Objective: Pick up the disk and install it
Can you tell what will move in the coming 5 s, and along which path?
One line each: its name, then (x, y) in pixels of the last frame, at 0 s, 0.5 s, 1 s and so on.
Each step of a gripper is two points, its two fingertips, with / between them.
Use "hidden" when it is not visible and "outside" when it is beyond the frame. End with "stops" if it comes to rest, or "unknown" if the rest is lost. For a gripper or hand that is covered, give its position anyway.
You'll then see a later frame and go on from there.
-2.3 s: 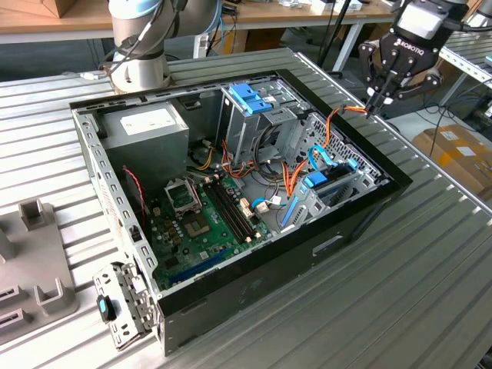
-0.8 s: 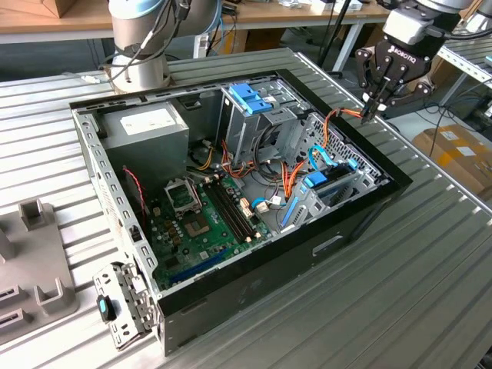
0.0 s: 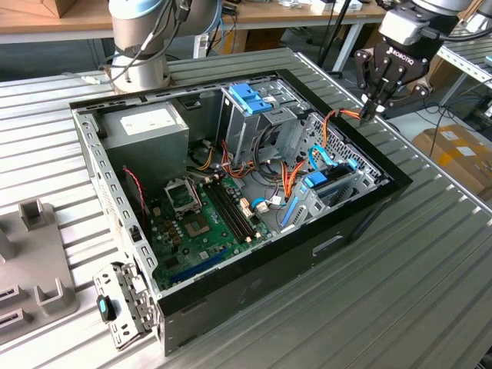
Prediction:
SATA power cable connector: (361, 119) (360, 120) (359, 121) (357, 123) (354, 125) (350, 128) (347, 130) (346, 132) (344, 134) stops
gripper: (366, 114)/(369, 116) (365, 116)/(368, 118) (364, 117)/(367, 120) (361, 119)/(364, 122) (358, 122)/(361, 124) (354, 124)/(357, 126) (352, 126)/(354, 128) (349, 128)/(352, 130) (348, 130)/(351, 132) stops

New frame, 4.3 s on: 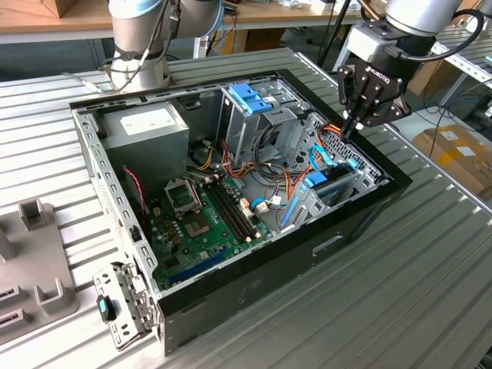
SATA power cable connector: (344, 135) (345, 137) (346, 138) (347, 140) (349, 143) (350, 145) (349, 146) (348, 147) (347, 148) stops
gripper: (348, 131)/(351, 134) (348, 132)/(351, 134) (349, 133)/(351, 135) (352, 136)/(354, 138) (354, 139)/(357, 142) (355, 140)/(357, 143) (354, 141)/(357, 144) (353, 142)/(356, 145) (353, 143)/(356, 145) (352, 145)/(355, 148) (350, 146)/(353, 149)

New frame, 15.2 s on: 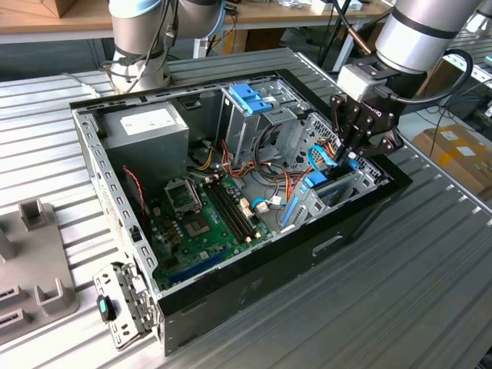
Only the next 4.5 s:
gripper: (341, 158)/(344, 161) (341, 159)/(344, 161) (340, 160)/(343, 162) (340, 160)/(343, 163) (340, 160)/(343, 163) (338, 158)/(344, 164) (342, 153)/(348, 158) (345, 148)/(351, 153) (343, 149)/(349, 154) (341, 149)/(347, 155)

